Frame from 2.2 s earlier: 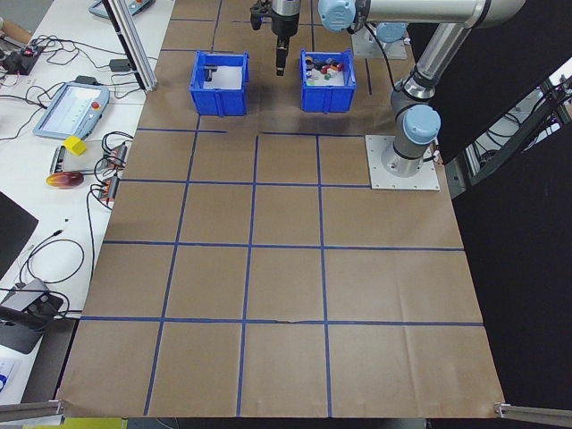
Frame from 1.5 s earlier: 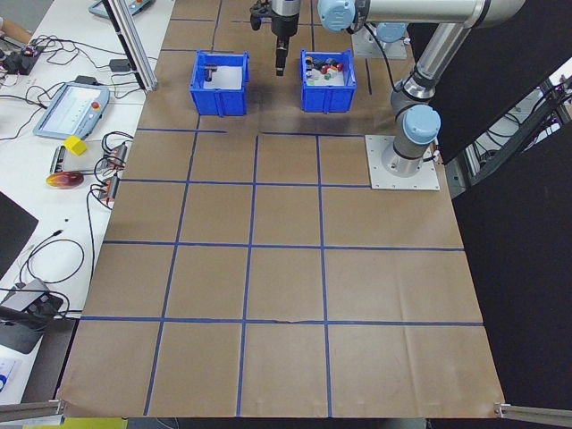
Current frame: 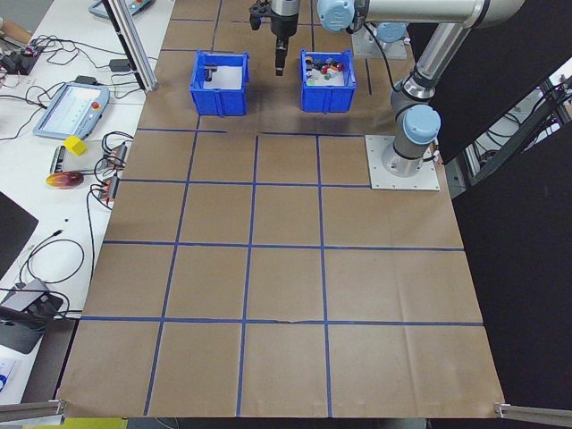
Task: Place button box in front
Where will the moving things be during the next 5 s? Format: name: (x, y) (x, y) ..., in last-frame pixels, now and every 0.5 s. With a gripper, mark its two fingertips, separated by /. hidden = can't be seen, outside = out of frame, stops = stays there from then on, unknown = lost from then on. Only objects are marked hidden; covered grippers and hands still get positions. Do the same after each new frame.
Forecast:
nearly empty blue bin with white liner: (220, 84) (220, 84) (220, 84) (220, 84) (220, 84) (220, 84) (220, 84) (220, 84) (216, 76) (208, 59) (206, 43)
left gripper: outside outside outside (218, 32)/(238, 40) (219, 37)/(241, 43) (227, 47)/(249, 51) (231, 58)/(252, 60) (233, 68)/(253, 70) (232, 66)/(248, 67) (228, 50)/(236, 51) (224, 38)/(228, 38)
right gripper: (279, 75)/(280, 66) (279, 75)/(280, 66) (279, 75)/(280, 66) (281, 76)/(282, 67) (286, 78)/(287, 69) (303, 80)/(300, 70) (316, 75)/(321, 69) (326, 68)/(344, 67) (333, 66)/(357, 67) (335, 69)/(357, 71) (334, 71)/(353, 73)

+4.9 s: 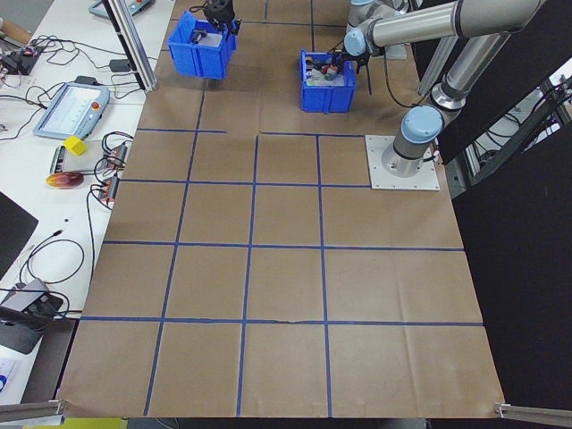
blue bin with coloured buttons: (327, 82) (313, 82) (300, 81) (282, 80) (253, 78) (241, 76) (229, 74) (225, 76) stops
nearly empty blue bin with white liner: (202, 46) (220, 31) (238, 16) (254, 4) (258, 4) (259, 4) (260, 4) (261, 4) (265, 5) (280, 12) (293, 20)
left gripper: (224, 38)/(228, 38) outside outside outside outside outside outside outside outside outside (310, 12)/(315, 12)
right gripper: (336, 72)/(357, 73) (327, 70)/(342, 72) (317, 69)/(327, 70) (304, 67)/(309, 68) (274, 65)/(279, 66) (262, 64)/(267, 65) (249, 62)/(254, 63) (243, 63)/(251, 64) (245, 63)/(257, 64) (268, 57)/(263, 49) (285, 54)/(269, 39)

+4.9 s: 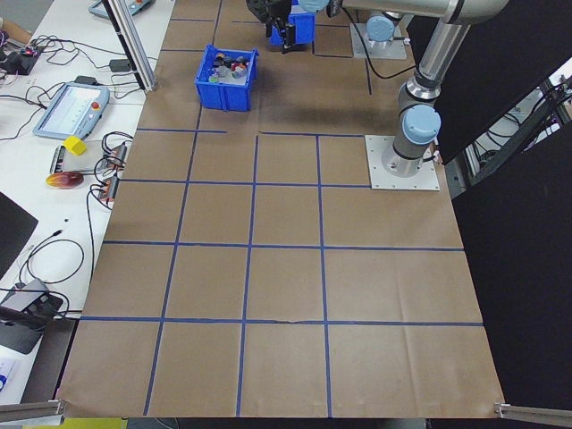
nearly empty blue bin with white liner: (292, 18) (297, 28) (302, 38) (306, 47) (307, 56) (308, 64) (308, 72) stops
left gripper: (309, 10)/(314, 10) (314, 19)/(319, 19) (319, 28)/(323, 28) (323, 37)/(327, 37) (323, 45)/(328, 45) (324, 54)/(328, 54) (323, 59)/(328, 59) (317, 42)/(325, 43) (310, 24)/(321, 26) outside outside
right gripper: (285, 53)/(268, 38) (284, 57)/(274, 44) (283, 61)/(279, 50) (283, 65)/(283, 56) (283, 68)/(284, 59) (283, 71)/(284, 63) stops

